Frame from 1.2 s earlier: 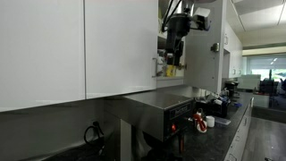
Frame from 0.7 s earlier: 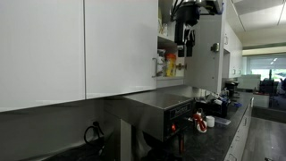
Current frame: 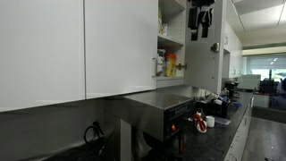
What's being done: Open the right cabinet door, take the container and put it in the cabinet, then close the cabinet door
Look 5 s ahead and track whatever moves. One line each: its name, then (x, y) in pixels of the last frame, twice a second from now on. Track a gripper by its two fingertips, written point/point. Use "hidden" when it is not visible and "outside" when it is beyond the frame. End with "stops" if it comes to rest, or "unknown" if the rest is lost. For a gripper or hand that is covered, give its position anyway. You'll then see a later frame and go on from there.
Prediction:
white cabinet door: (204, 41) (204, 41) (204, 41) (204, 41) (204, 41) (204, 41) (204, 41) (203, 41) (197, 41) (189, 42) (181, 42)
gripper: (203, 38)/(194, 41) (213, 28)/(202, 32) (219, 30)/(207, 36) (223, 31)/(210, 38) (229, 29)/(214, 36) (233, 27)/(217, 33) (229, 32)/(214, 36) (222, 34)/(209, 39) (208, 38)/(198, 42) (194, 44)/(186, 48) (180, 46)/(172, 49)

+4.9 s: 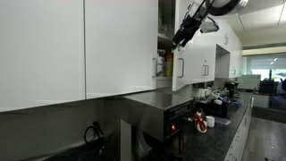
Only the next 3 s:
white cabinet door: (181, 42) (176, 42) (174, 42) stops
gripper: (181, 46)/(173, 49) (172, 47)/(166, 49) (166, 46)/(160, 49) (166, 46)/(161, 49) (178, 51)/(171, 52) (195, 49)/(188, 48) (203, 48)/(196, 46)

